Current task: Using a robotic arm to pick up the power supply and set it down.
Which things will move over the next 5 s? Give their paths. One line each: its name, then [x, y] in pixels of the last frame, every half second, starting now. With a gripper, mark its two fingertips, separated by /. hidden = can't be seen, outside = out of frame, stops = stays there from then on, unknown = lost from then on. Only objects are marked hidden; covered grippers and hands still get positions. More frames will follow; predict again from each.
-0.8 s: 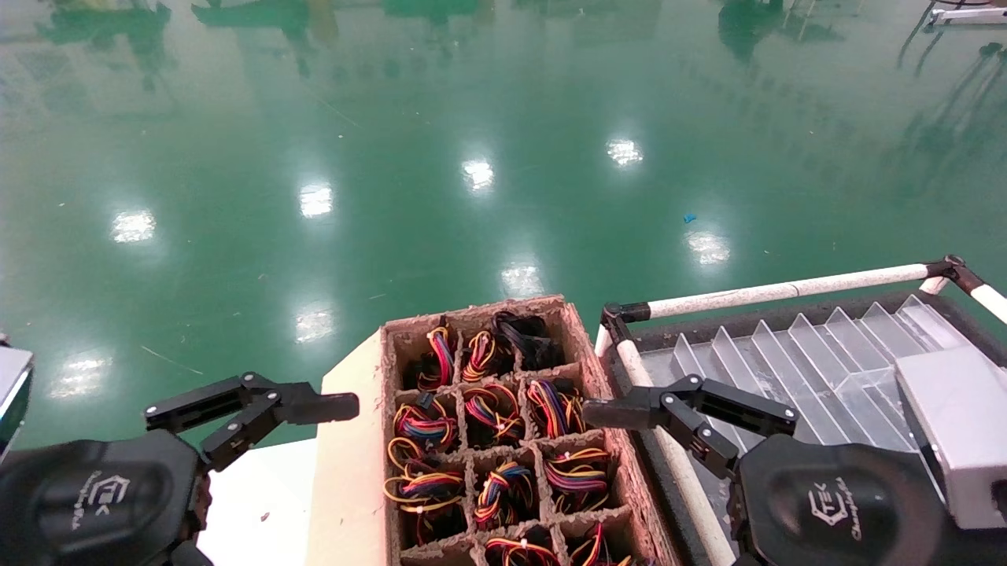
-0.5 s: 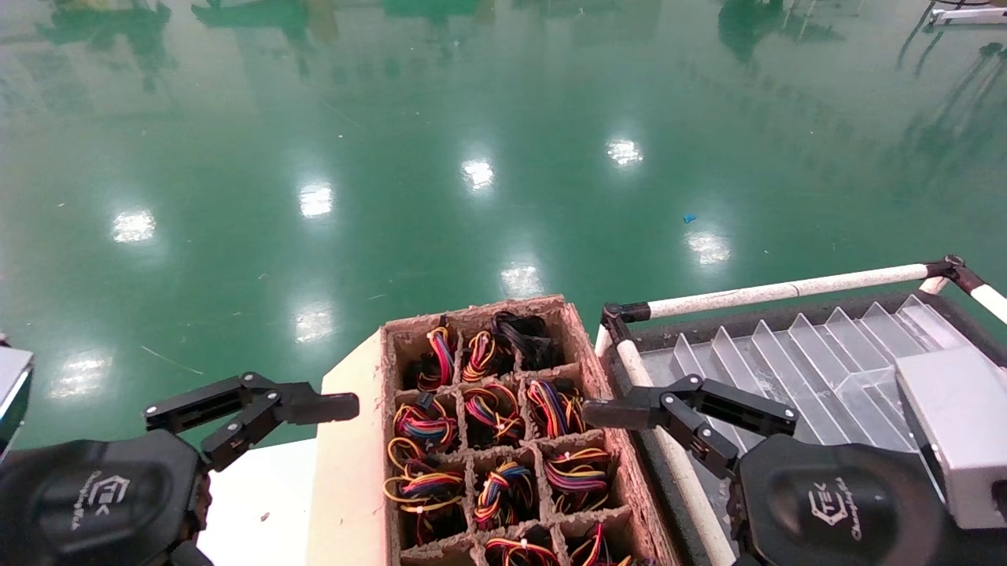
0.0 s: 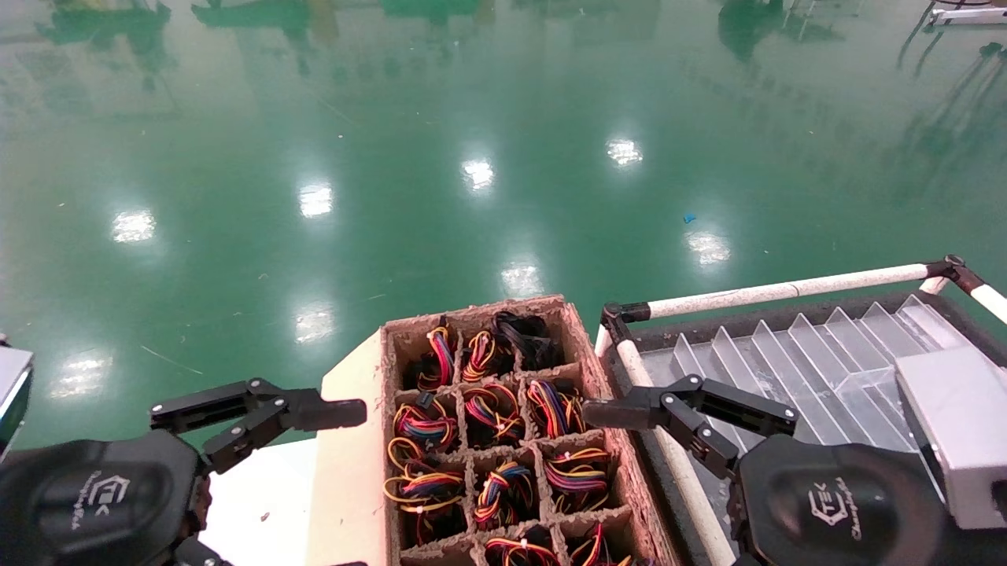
grey power supply with colored wires: [596, 557] [596, 557] [596, 557] [596, 557] [596, 557] [596, 557] [596, 557] [596, 557] [596, 557] [599, 553] [608, 430]
robot's left gripper: outside/[361, 407] [375, 536]/[375, 427] [386, 495]/[386, 458] [387, 481]/[387, 471] [386, 494]/[386, 459] [377, 532]/[377, 430] outside/[362, 408] outside/[356, 403] stops
robot's right gripper: outside/[594, 450] outside/[594, 450] outside/[594, 450] outside/[599, 453] outside/[631, 490] outside/[637, 514] outside/[631, 535] outside/[625, 560] outside [632, 532]/[632, 525] [644, 367]/[645, 361]

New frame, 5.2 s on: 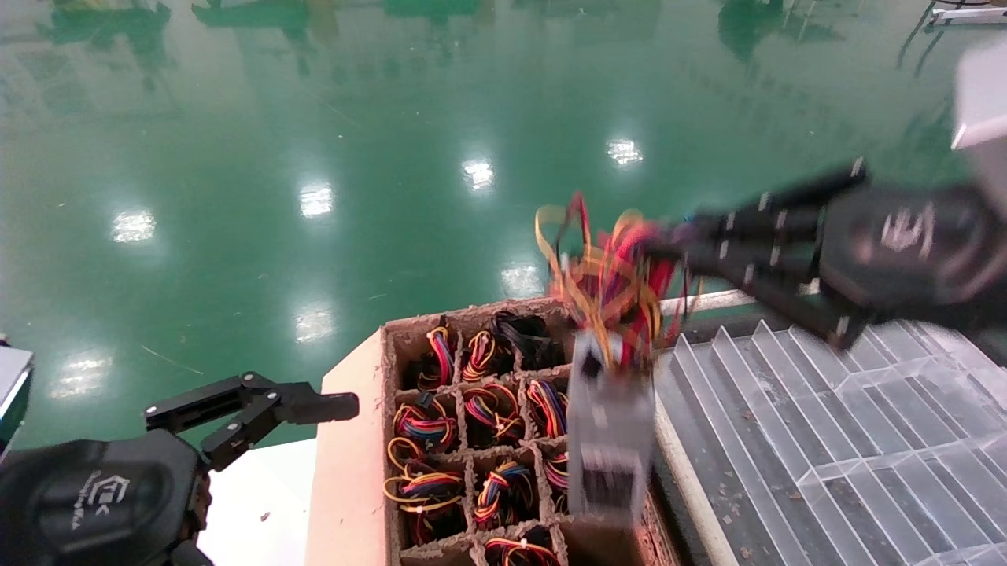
grey power supply with colored wires: [612, 380] [678, 275] [691, 291] [685, 302] [679, 314] [670, 332] [665, 348] [677, 353] [684, 356] stops
robot's right gripper: [659, 285]/[660, 279] [709, 199]/[711, 193] [728, 215]/[729, 209] [728, 224]/[728, 219] [696, 258]/[695, 254] [666, 274]/[665, 270] [658, 290]/[657, 286] [672, 299]/[672, 295] [685, 296]/[685, 292] [685, 298]/[685, 284] [690, 294]/[692, 254]

